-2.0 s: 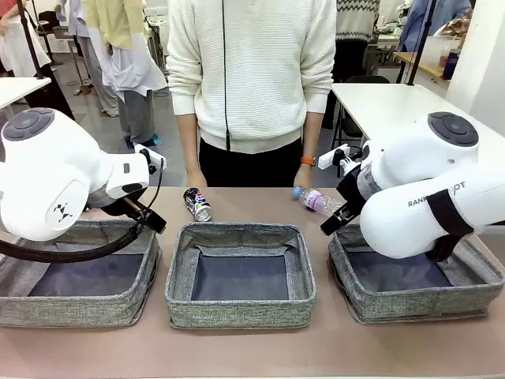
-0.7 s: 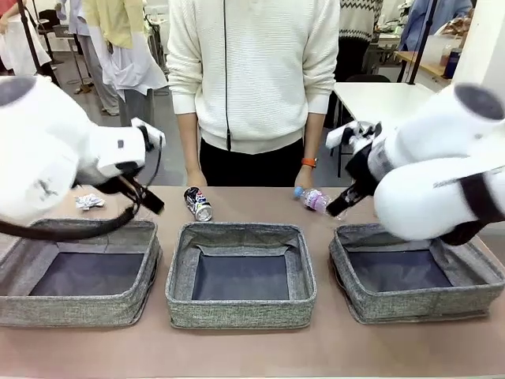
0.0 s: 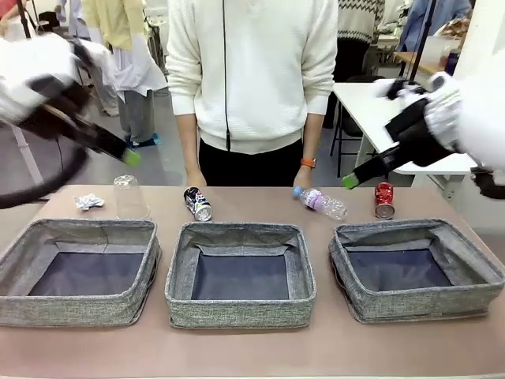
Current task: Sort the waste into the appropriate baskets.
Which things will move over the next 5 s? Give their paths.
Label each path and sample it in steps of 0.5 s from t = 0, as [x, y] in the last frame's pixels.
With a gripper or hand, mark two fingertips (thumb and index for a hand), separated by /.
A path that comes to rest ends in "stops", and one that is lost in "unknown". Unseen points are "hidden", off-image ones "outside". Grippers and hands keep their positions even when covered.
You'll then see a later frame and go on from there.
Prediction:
hand on the left: [205, 193]/[199, 204] [205, 193]/[198, 204] [204, 193]/[198, 204] [206, 192]/[199, 202] [205, 184]/[195, 192] [178, 168]/[157, 179] [168, 161]/[142, 174] [171, 161]/[145, 173] stops
robot's left gripper: [136, 165]/[107, 149] outside outside outside outside outside outside [48, 139]/[49, 163] [81, 154]/[70, 164] [83, 166]/[84, 165] [81, 192]/[86, 175]
robot's right gripper: [373, 172]/[347, 184] [472, 183]/[479, 163] outside outside stops

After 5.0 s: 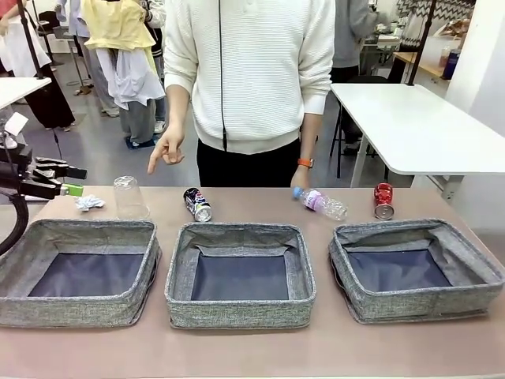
clear plastic cup: [130, 199] [130, 199] [130, 199] [131, 200] [133, 201] [135, 202] [137, 202] [137, 201] [116, 178] [97, 157] [101, 169]
hand on the left: [174, 161]/[149, 174] [174, 162]/[150, 174] [175, 163]/[151, 176] [175, 164]/[152, 177] [176, 165]/[154, 179] [176, 166]/[154, 180] [176, 166]/[155, 181] [176, 167]/[155, 182] [177, 167]/[174, 176] [185, 194]/[178, 204] [178, 195]/[172, 205]
hand on the right: [291, 193]/[296, 204] [291, 193]/[296, 204] [292, 193]/[296, 204] [292, 193]/[296, 204] [291, 193]/[296, 204] [291, 193]/[296, 205] [291, 193]/[295, 205] [290, 193]/[294, 205] [287, 194]/[292, 205] [276, 193]/[281, 204] [273, 192]/[278, 203]
robot's left gripper: [81, 192]/[86, 175] [83, 187]/[84, 169] [109, 186]/[109, 170] [115, 197]/[118, 182] [130, 211]/[134, 196] [136, 217]/[140, 203] [141, 211]/[143, 203] [139, 208]/[141, 199] [121, 186]/[122, 178] [104, 162]/[104, 167] [107, 171]/[107, 178]

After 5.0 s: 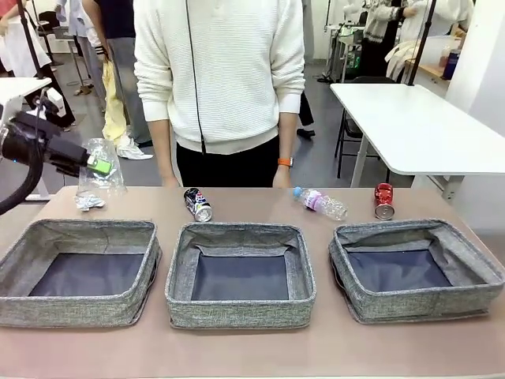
clear plastic cup: [101, 169] [132, 156] [222, 149] [232, 133] [243, 117] [242, 105] [238, 94] stops
hand on the left: [178, 195]/[172, 205] [181, 195]/[175, 205] [193, 195]/[186, 205] [198, 194]/[192, 204] [204, 194]/[198, 204] [204, 193]/[198, 204] [203, 193]/[197, 204] [202, 193]/[196, 204] [201, 193]/[195, 204] [206, 190]/[199, 200] [221, 186]/[212, 199]
hand on the right: [273, 192]/[278, 203] [273, 192]/[278, 203] [279, 193]/[284, 204] [286, 193]/[291, 204] [293, 193]/[298, 204] stops
robot's left gripper: [107, 171]/[107, 178] [137, 158]/[131, 167] [236, 142]/[215, 158] [279, 105]/[254, 122] [267, 109]/[238, 120] [259, 109]/[227, 119] [254, 96]/[220, 103] [258, 89]/[225, 94] [257, 93]/[224, 98] stops

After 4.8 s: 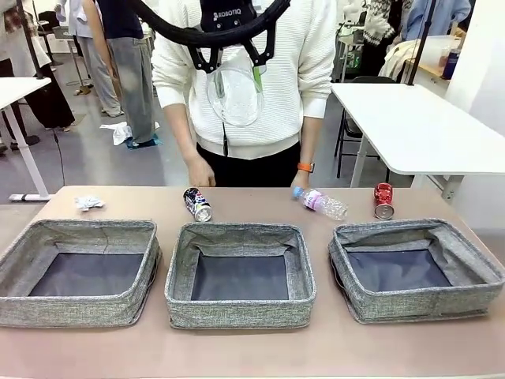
clear plastic cup: [235, 92] [235, 92] [235, 92] [235, 100] [229, 187] [222, 228] [222, 243] [228, 249] stops
hand on the left: [214, 186]/[206, 195] [232, 186]/[221, 205] [247, 187]/[234, 211] [249, 184]/[238, 206] [249, 183]/[238, 204] [248, 181]/[237, 203] [248, 181]/[236, 202] [230, 183]/[219, 199] [207, 188]/[199, 200] [192, 193]/[185, 203] [181, 193]/[174, 204]
hand on the right: [290, 195]/[295, 206] [291, 195]/[296, 206] [292, 195]/[297, 206] [294, 196]/[298, 207] [293, 196]/[298, 207] [292, 195]/[297, 206] [291, 195]/[296, 206] [290, 195]/[295, 206] [282, 194]/[287, 205] [274, 193]/[278, 204] [269, 193]/[274, 204]
robot's left gripper: [257, 93]/[224, 98] [257, 94]/[224, 98] [257, 94]/[224, 98] [257, 95]/[224, 100] [251, 189]/[219, 189] [229, 228]/[199, 232] [244, 226]/[202, 231] [251, 218]/[205, 223] [280, 177]/[235, 191] [160, 120]/[145, 161] outside/[10, 186]

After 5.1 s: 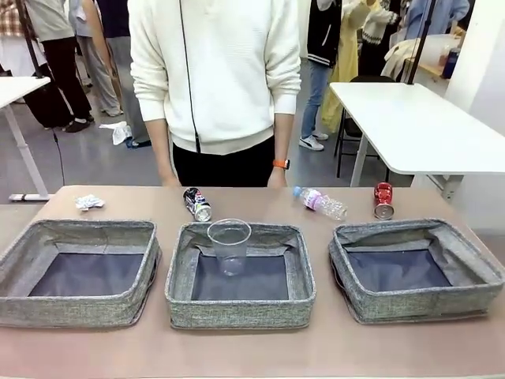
hand on the left: [178, 193]/[172, 204] [182, 194]/[175, 204] [193, 194]/[186, 204] [199, 193]/[193, 204] [200, 193]/[194, 204] stops
hand on the right: [268, 193]/[273, 205] [272, 193]/[276, 205] [281, 190]/[286, 200] [308, 179]/[318, 190] [343, 166]/[361, 178] [350, 163]/[370, 175] [348, 161]/[368, 173] [346, 159]/[367, 172] stops
robot's right gripper: outside outside outside outside outside [496, 176]/outside [429, 153]/[401, 139] [457, 197]/[422, 191] [443, 199]/[409, 195] [410, 188]/[379, 182] [406, 197]/[376, 192]

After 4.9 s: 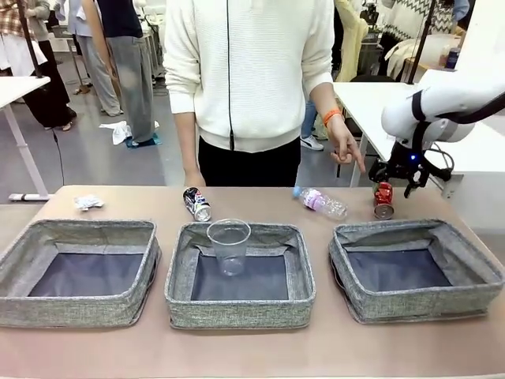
red soda can: [383, 201] [387, 199] [390, 198] [394, 197] [408, 195] [442, 200] [449, 206] [404, 175] [359, 144] [321, 107] [282, 71]
hand on the left: [204, 193]/[198, 203] [203, 193]/[197, 203] [202, 193]/[195, 203] [200, 193]/[194, 204] [197, 194]/[191, 204] [190, 195]/[184, 206] [185, 196]/[179, 206] [186, 195]/[179, 206] [186, 195]/[180, 205] [193, 194]/[187, 205] [200, 194]/[193, 204]
hand on the right: [342, 159]/[364, 172] [341, 159]/[363, 172] [340, 159]/[362, 172] [339, 159]/[361, 171] [337, 159]/[356, 170] [313, 170]/[324, 180] [282, 188]/[287, 198] [281, 189]/[286, 200] [279, 190]/[284, 201] [284, 193]/[289, 204] [289, 196]/[294, 208]
robot's right gripper: [406, 196]/[376, 191] [403, 205]/[373, 198] [389, 206]/[382, 204] [394, 207]/[386, 205] [398, 208]/[397, 208] [433, 197]/[433, 197] [455, 238]/[454, 238] [423, 223]/[423, 223] [332, 174]/[331, 174] [264, 133]/[264, 133] [243, 81]/[242, 81]

